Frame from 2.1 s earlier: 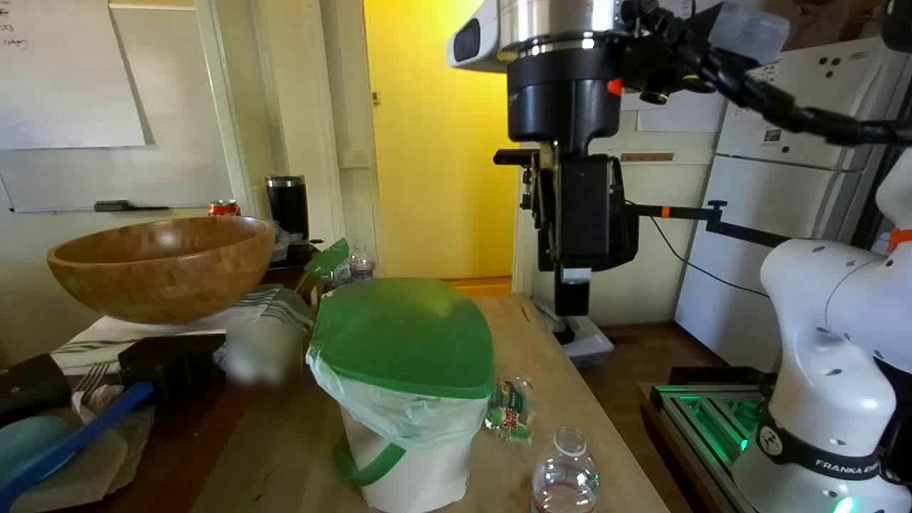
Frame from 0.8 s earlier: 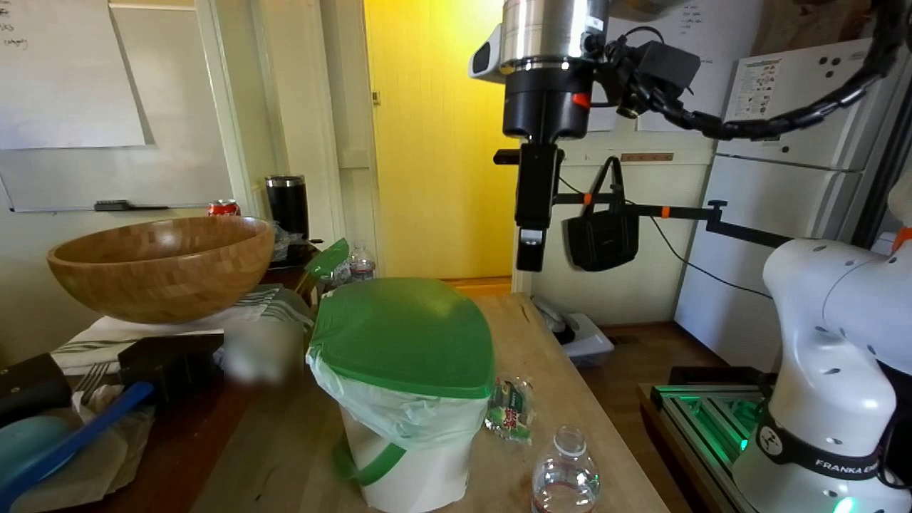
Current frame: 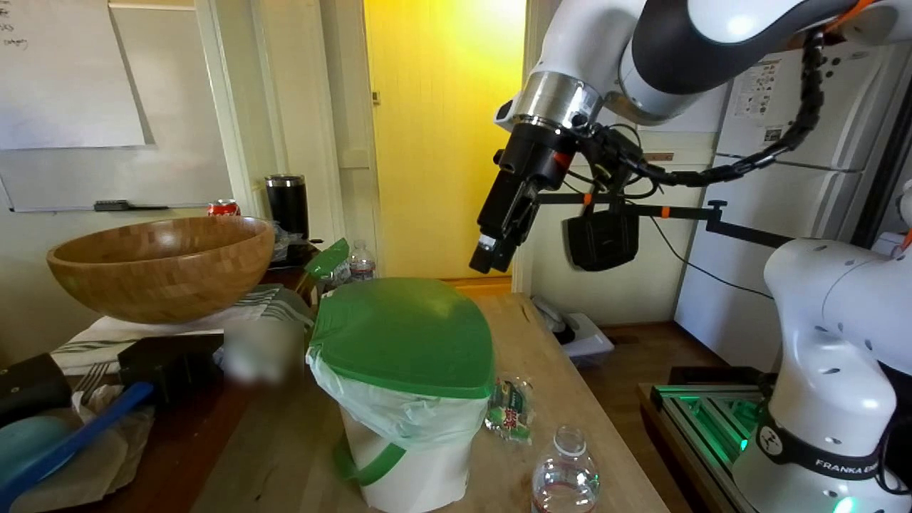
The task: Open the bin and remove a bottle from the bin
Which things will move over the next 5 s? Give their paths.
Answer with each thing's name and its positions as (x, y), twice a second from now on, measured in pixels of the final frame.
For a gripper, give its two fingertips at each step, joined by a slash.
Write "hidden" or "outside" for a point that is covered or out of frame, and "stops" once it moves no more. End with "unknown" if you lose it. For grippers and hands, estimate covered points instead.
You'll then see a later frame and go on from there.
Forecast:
green bin lid: (403, 336) (403, 336) (403, 336) (403, 336) (403, 336) (403, 336) (403, 336) (403, 336) (402, 333) (401, 327) (400, 315)
gripper: (496, 270)/(479, 272) (497, 279)/(472, 267) (502, 287)/(474, 270) (499, 295)/(469, 279) (497, 310)/(466, 291) (490, 324)/(461, 302) (482, 329)/(456, 303) (479, 328)/(454, 300) (478, 328)/(454, 300) (475, 318)/(454, 287) (470, 293)/(452, 259)

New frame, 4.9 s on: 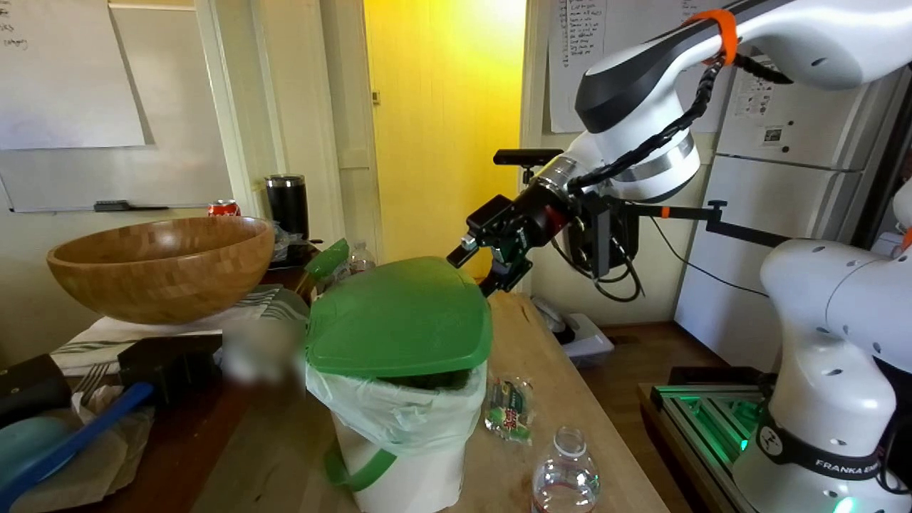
green bin lid: (400, 319) (397, 304) (392, 291) (377, 280) (361, 268) (339, 257) (319, 252) (307, 254) stops
gripper: (472, 302)/(453, 269) (464, 272)/(447, 237) (445, 247)/(428, 208) (421, 233)/(403, 196) (390, 219)/(367, 179) (359, 208)/(332, 166) (337, 204)/(305, 161) (322, 196)/(288, 149) (319, 192)/(286, 146) (316, 183)/(285, 135) (316, 200)/(285, 157)

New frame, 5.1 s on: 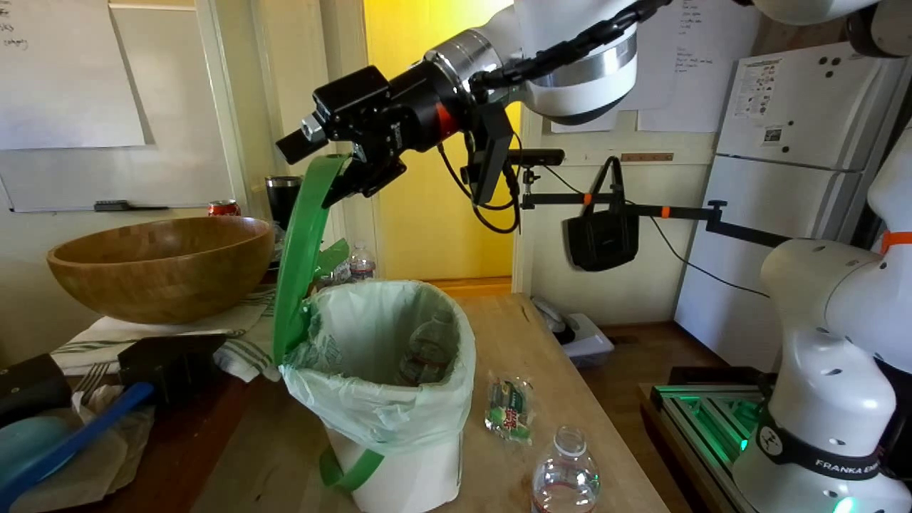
gripper: (316, 201)/(285, 159) (312, 180)/(281, 129) (314, 165)/(281, 95) (333, 204)/(300, 150) (361, 209)/(327, 170) (367, 187)/(336, 145) (349, 138)/(323, 72) (350, 148)/(325, 84) (369, 148)/(352, 81) (400, 215)/(379, 187) (439, 241)/(414, 238)

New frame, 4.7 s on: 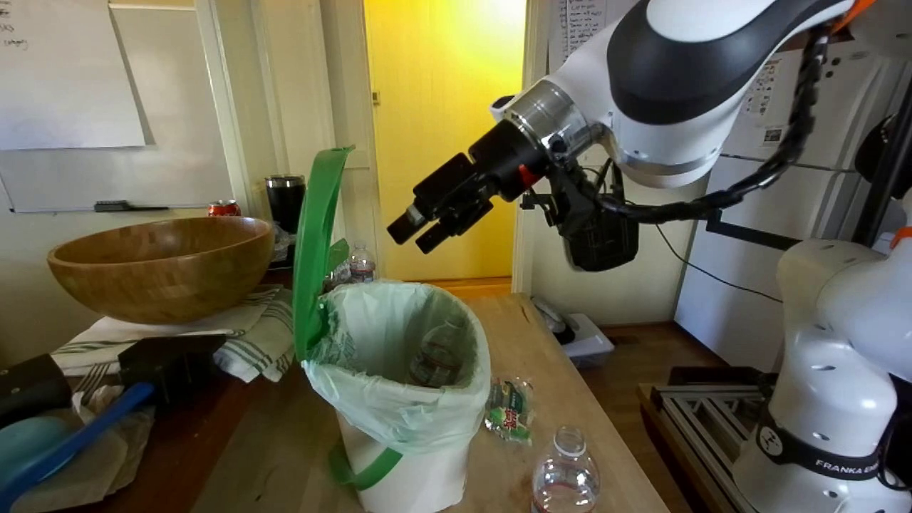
gripper: (418, 248)/(394, 238) (453, 221)/(430, 220) (458, 217)/(437, 219) (456, 234)/(441, 243) (460, 249)/(452, 269) (457, 273)/(456, 299) (450, 286)/(455, 314) (446, 295)/(455, 325) (444, 304)/(454, 333) (440, 304)/(451, 333) (439, 319)/(443, 330)

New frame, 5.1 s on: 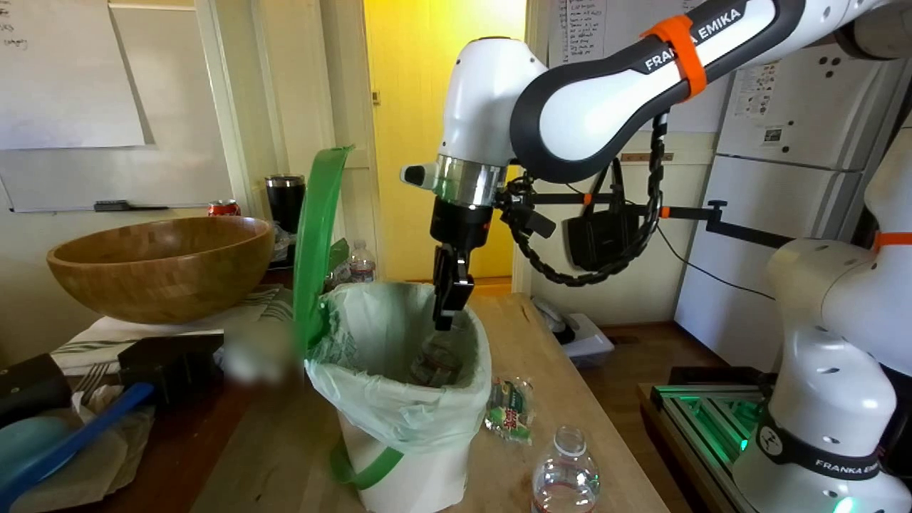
clear plastic bottle: (428, 376) (428, 376) (428, 376) (428, 376) (427, 375) (423, 370) (422, 358) (422, 329) (418, 305) (431, 274) (459, 259)
gripper: (440, 320)/(443, 329) (438, 321)/(438, 321) (433, 307)/(438, 324) (435, 307)/(445, 337) (437, 323)/(444, 345) (438, 330)/(441, 341) (431, 309)/(431, 315) (433, 276)/(433, 277) (433, 252)/(433, 253) (444, 224)/(444, 224) (459, 193)/(459, 193)

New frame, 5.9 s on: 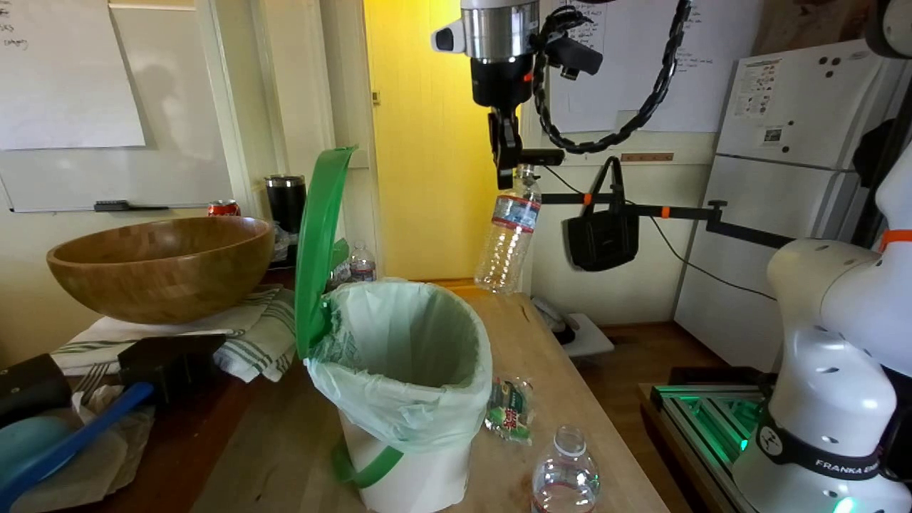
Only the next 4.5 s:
clear plastic bottle: (509, 234) (520, 233) (536, 247) (547, 261) (547, 271) (543, 281) (541, 288) (539, 295) (536, 299) (533, 301)
gripper: (504, 185)/(504, 186) (513, 188)/(513, 188) (525, 206)/(526, 207) (539, 224)/(539, 225) (540, 236)/(540, 236) (537, 246)/(537, 246) (536, 256)/(536, 256) (532, 264)/(532, 265) (530, 269)/(530, 270) (526, 270)/(526, 271)

